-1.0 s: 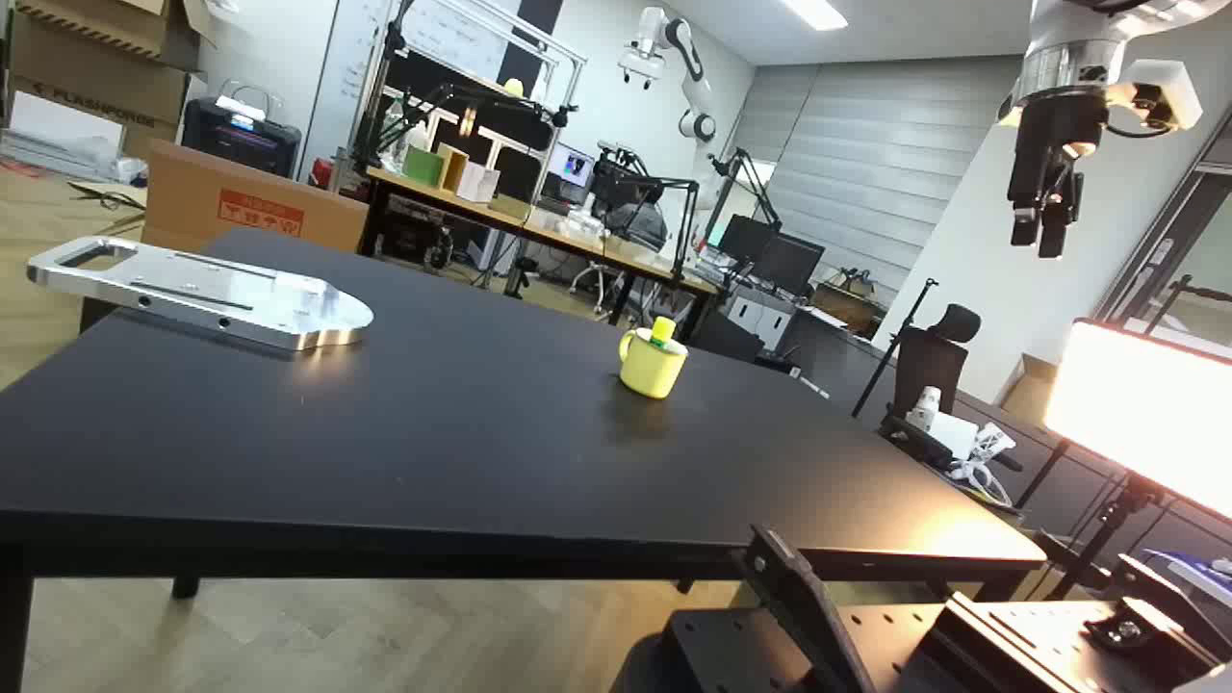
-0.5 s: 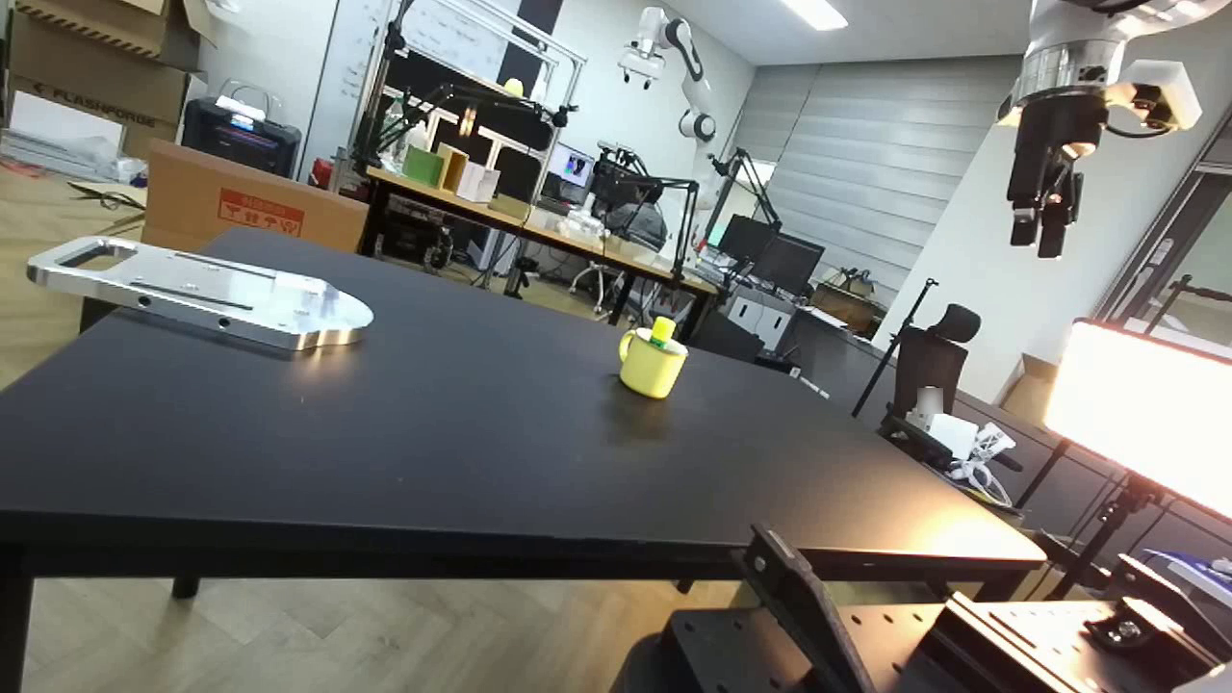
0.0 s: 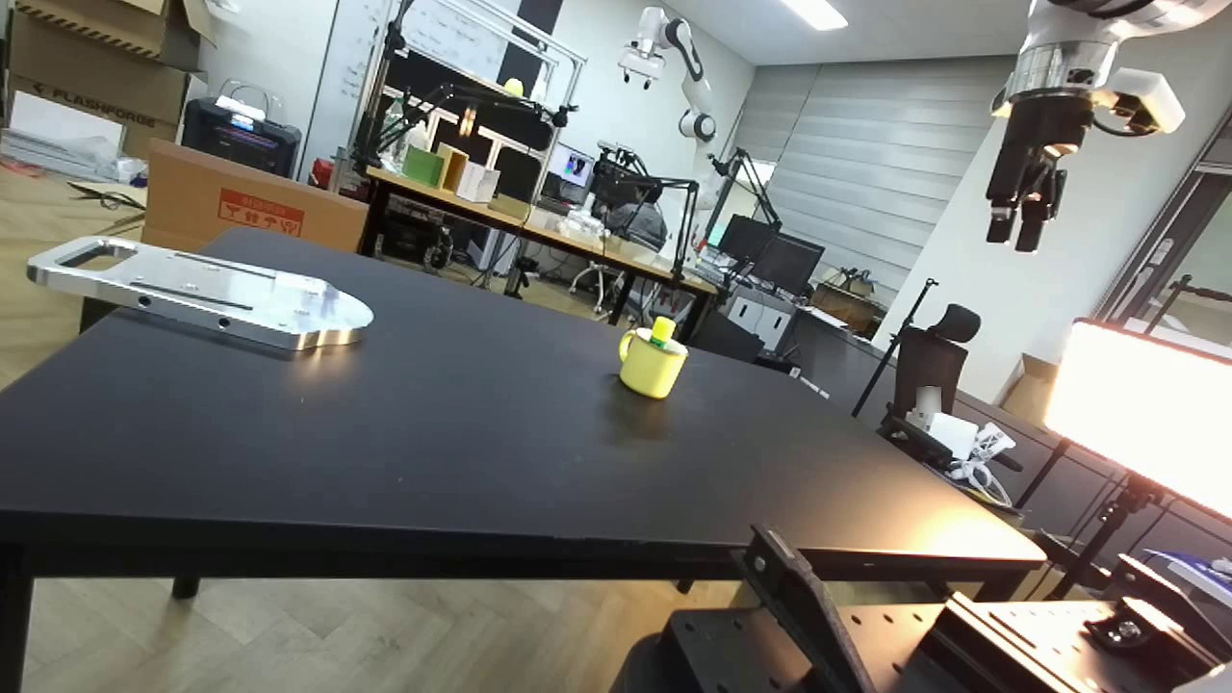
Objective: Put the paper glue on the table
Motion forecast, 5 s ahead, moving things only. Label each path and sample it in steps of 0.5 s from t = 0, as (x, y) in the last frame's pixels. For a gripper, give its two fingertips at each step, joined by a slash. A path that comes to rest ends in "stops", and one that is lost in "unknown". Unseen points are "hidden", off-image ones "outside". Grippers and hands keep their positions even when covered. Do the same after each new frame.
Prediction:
green and yellow glue stick: (653, 352) (653, 352) (653, 352) (653, 352) (653, 352) (653, 352) (653, 352) (662, 339) (674, 320) (687, 302) (743, 334)
black two-finger gripper: (995, 241)/(1026, 250) (907, 239)/(935, 244) (793, 233)/(818, 235) (710, 244)/(735, 248) (700, 252)/(725, 259) (679, 284)/(705, 293) (658, 315)/(685, 328) (663, 310)/(688, 322) (678, 293)/(700, 302) (692, 275)/(712, 281) (749, 305)/(768, 311)

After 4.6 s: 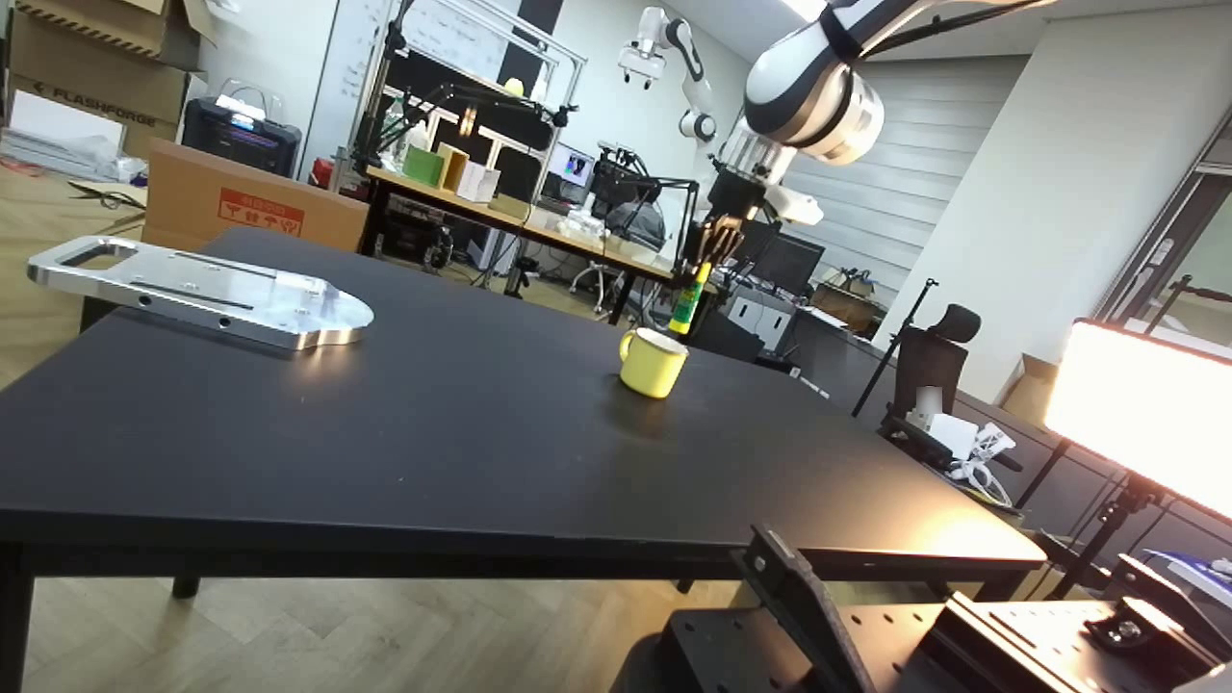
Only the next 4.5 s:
green and yellow glue stick: (689, 298) (756, 342) (823, 386) (872, 430) (868, 452) (857, 464) (839, 462) (828, 459) stops
black two-finger gripper: (695, 271)/(714, 277) (762, 313)/(782, 320) (829, 355)/(850, 362) (879, 398)/(900, 405) (874, 420)/(896, 427) (859, 433)/(884, 439) (842, 431)/(867, 437) (833, 428)/(858, 434) (826, 435)/(860, 442) (820, 443)/(864, 450)

